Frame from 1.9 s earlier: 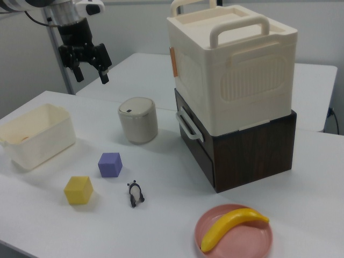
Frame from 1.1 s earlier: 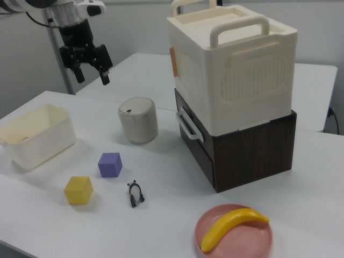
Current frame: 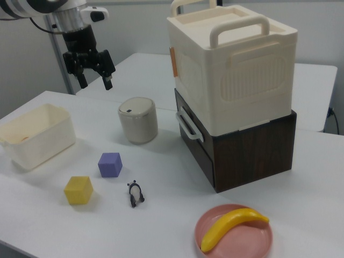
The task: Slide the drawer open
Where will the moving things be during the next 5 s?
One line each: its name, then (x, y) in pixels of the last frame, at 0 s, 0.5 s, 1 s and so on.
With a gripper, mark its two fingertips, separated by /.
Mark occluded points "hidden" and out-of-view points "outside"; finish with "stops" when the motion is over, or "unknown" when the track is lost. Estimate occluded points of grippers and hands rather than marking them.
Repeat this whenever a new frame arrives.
gripper: (110, 89)/(87, 88) (112, 87)/(90, 86) (118, 86)/(95, 85) (123, 97)/(101, 95) (127, 126)/(105, 125) (131, 140)/(110, 141) (146, 129)/(124, 131) (168, 124)/(146, 130) (171, 119)/(149, 125) (178, 117)/(156, 124) (184, 116)/(163, 126)

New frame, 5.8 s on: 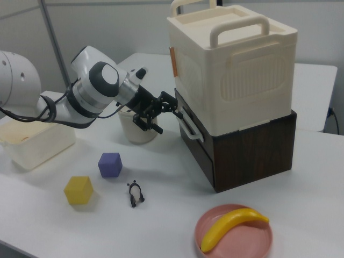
gripper: (182, 118)/(164, 132) (184, 120)/(167, 135) (190, 124)/(172, 140) (191, 128)/(177, 141) (194, 125)/(181, 137) (195, 125)/(185, 135) (195, 125)/(186, 134) (194, 123)/(184, 132) (190, 122)/(181, 131) (190, 125)/(183, 132) (189, 127)/(185, 131)

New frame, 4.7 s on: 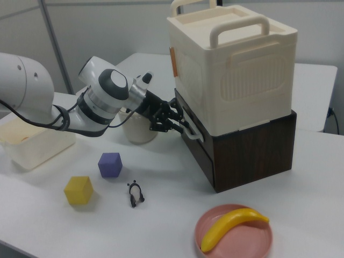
dark wooden drawer with white handle: (201, 127) (201, 127) (201, 127) (200, 127) (200, 127) (197, 128) (192, 130) (189, 131) (186, 132) stops
gripper: (189, 126)/(184, 131) (188, 127)/(185, 131) (189, 127)/(185, 131) (189, 127)/(185, 131) (188, 127)/(184, 131) (184, 128)/(181, 132) (177, 128)/(173, 132) (168, 130)/(165, 134) (154, 126)/(153, 126) (154, 125)/(150, 129) (157, 124)/(148, 134)

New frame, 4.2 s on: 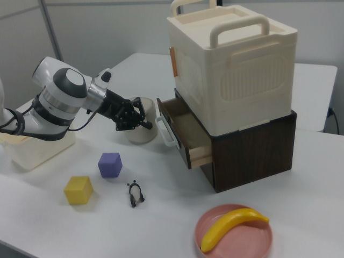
gripper: (152, 127)/(152, 127) (156, 122)/(148, 131) (158, 130)/(150, 139) (170, 130)/(161, 139) (172, 135)/(168, 139) (172, 135)/(168, 139) (172, 135)/(168, 139) (171, 135)/(168, 139) (171, 135)/(168, 139) (170, 134)/(166, 138) (165, 134)/(162, 137)

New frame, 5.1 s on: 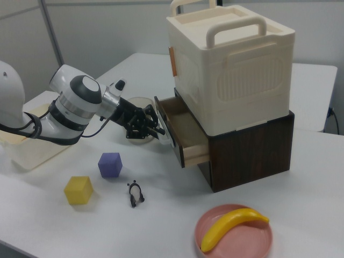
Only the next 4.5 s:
gripper: (164, 133)/(161, 137) (163, 129)/(156, 137) (163, 122)/(150, 137) (163, 112)/(147, 128) (162, 93)/(143, 105) (127, 92)/(106, 99) (107, 96)/(87, 99) (100, 94)/(79, 93) (102, 94)/(83, 92) (106, 89)/(87, 86)

